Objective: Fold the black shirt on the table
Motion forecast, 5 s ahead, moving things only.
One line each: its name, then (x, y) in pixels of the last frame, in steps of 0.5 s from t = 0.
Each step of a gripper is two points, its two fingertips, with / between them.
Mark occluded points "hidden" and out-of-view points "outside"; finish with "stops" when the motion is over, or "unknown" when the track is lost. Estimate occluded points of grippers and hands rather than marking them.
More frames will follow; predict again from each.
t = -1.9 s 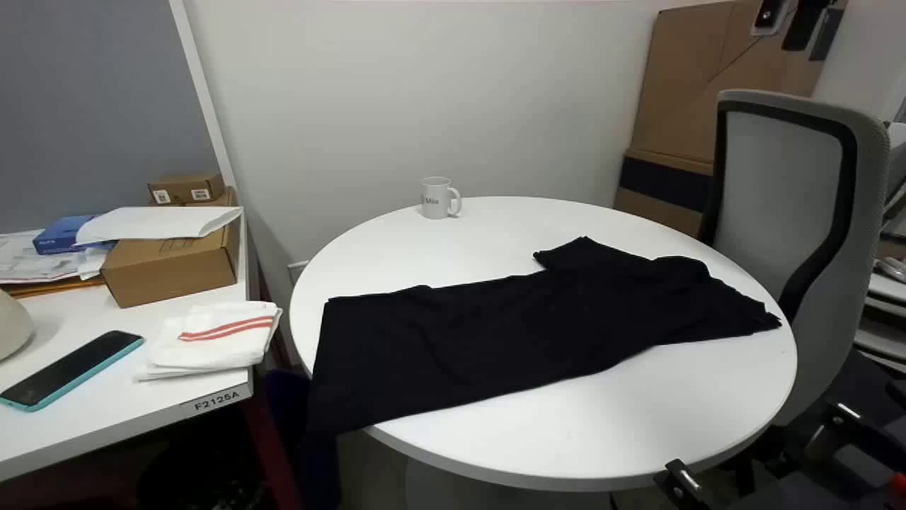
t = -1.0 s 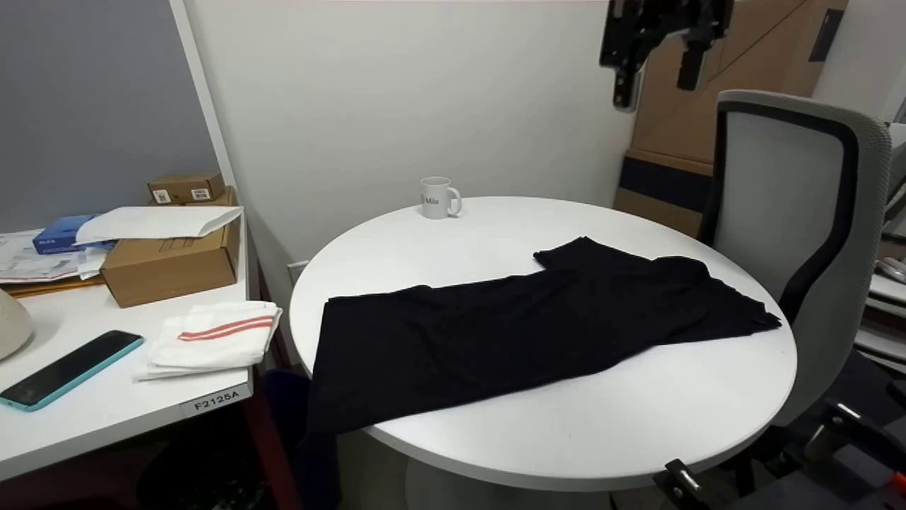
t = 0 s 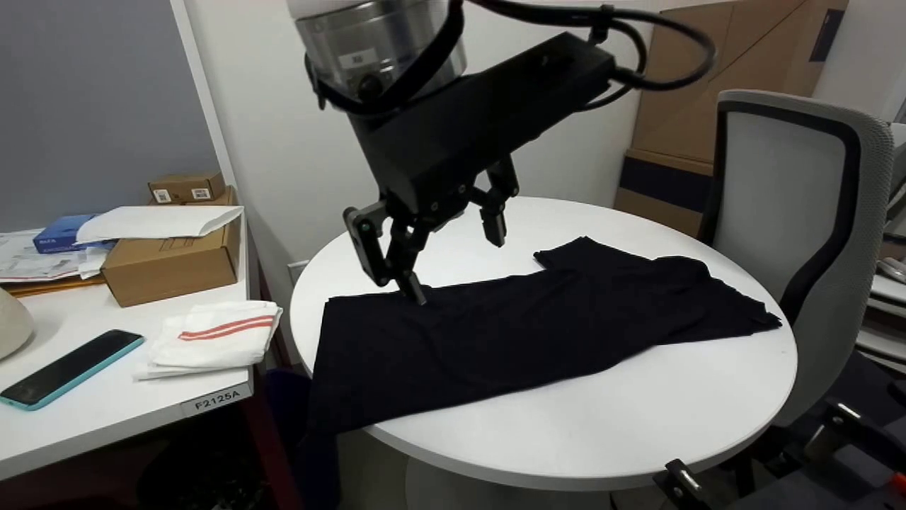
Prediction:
black shirt: (527, 327) (527, 327) (527, 327) (527, 327) (527, 327) (527, 327) (527, 327) (525, 324) (522, 320) (522, 308) (536, 294)
gripper: (488, 243)/(418, 295) (400, 283)/(330, 333) (350, 309)/(282, 361) (345, 332)/(283, 382) (348, 352)/(290, 402) (352, 366)/(297, 417) (337, 384)/(295, 424) (329, 391)/(319, 399) (288, 368)/(287, 369) (282, 239)/(280, 240) (418, 155)/(417, 155)

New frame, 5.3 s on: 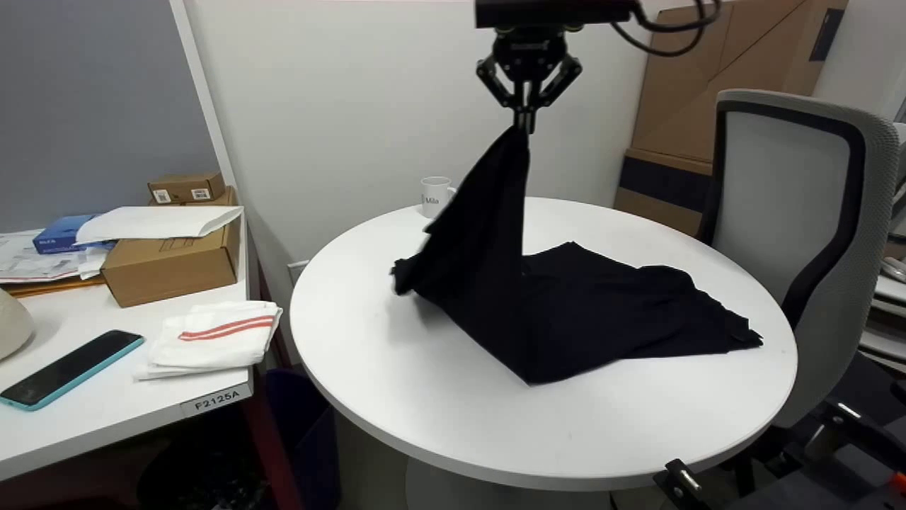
black shirt: (556, 289) (598, 287) (625, 288) (624, 298) (621, 307) stops
gripper: (526, 134)/(524, 134) (671, 130)/(669, 130) (706, 145)/(704, 145) (732, 174)/(731, 174) (814, 211)/(772, 209) (815, 194)/(741, 201) (717, 198)/(655, 212) (670, 233)/(614, 251) (647, 252)/(598, 270) (629, 274)/(585, 294) (628, 294)/(586, 316)

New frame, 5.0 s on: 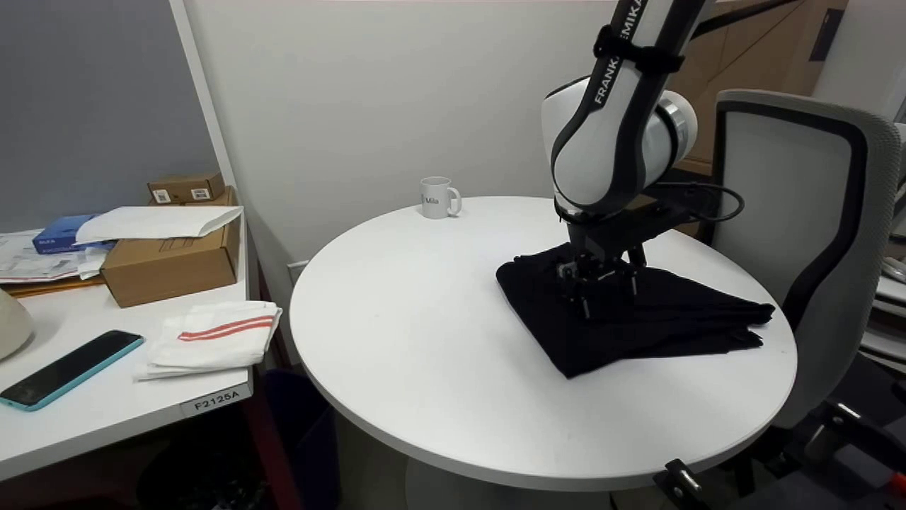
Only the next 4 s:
black shirt: (620, 309) (620, 309) (623, 305) (625, 304) (627, 303) (628, 301) (650, 280) (645, 287) (635, 298)
gripper: (628, 294)/(586, 316) (612, 306)/(588, 320) (607, 299)/(605, 300) (617, 275)/(614, 276) (613, 271)/(611, 272) (631, 250)/(629, 251) (694, 182)/(688, 185) (707, 145)/(675, 161) (703, 158)/(654, 175)

